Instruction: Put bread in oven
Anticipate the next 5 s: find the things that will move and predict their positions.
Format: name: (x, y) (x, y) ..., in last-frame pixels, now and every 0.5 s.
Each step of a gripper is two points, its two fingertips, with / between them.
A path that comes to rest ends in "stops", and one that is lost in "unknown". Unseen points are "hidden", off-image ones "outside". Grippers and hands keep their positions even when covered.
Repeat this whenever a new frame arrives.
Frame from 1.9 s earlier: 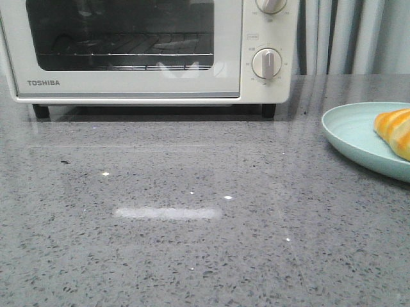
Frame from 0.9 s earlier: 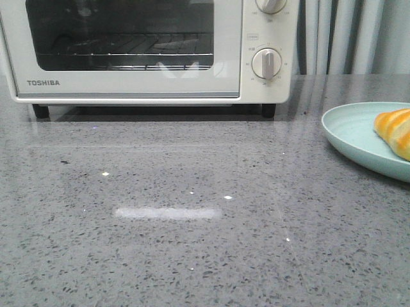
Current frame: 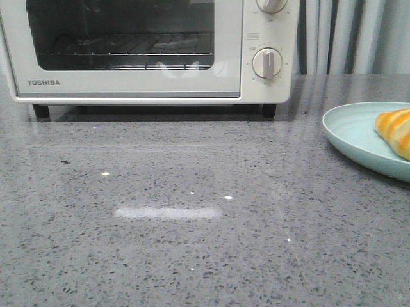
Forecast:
oven door with glass window: (124, 40) (124, 40) (124, 40) (124, 40) (124, 40) (124, 40) (124, 40) (124, 40) (124, 40) (122, 40) (117, 44)

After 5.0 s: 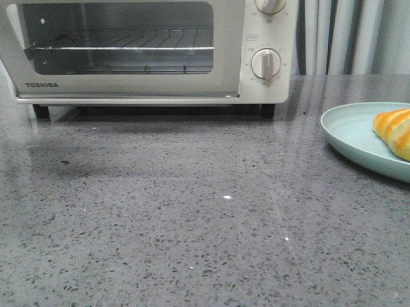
oven door with glass window: (117, 44) (122, 80) (117, 123) stops
left gripper: outside (33, 91)/(32, 81) (53, 147)/(55, 134) outside outside outside outside outside outside outside outside

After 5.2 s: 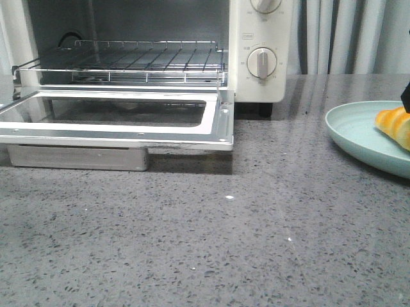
golden croissant bread: (398, 127) (397, 127) (396, 127) (396, 127) (398, 107) (401, 74) (404, 41) (393, 13) (390, 3) (353, 5) (283, 8)
right gripper: (406, 111)/(409, 109) (405, 90)/(409, 88) (407, 97)/(409, 94) (409, 114)/(409, 109) outside outside outside outside outside outside outside

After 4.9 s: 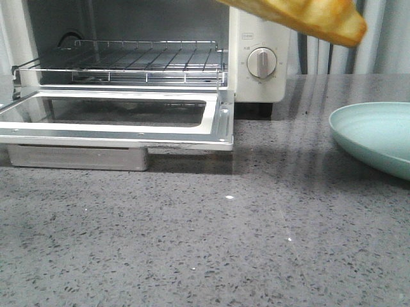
golden croissant bread: (291, 8) (250, 9) (192, 36) (175, 24) (158, 13) (149, 13) (152, 17) (151, 17) (150, 17) (147, 23) (158, 47)
right gripper: outside outside (187, 14)/(205, 17) outside outside outside (146, 1)/(163, 5) (145, 1)/(162, 5) (143, 1)/(160, 5) (136, 6)/(156, 10) (130, 7)/(172, 2)

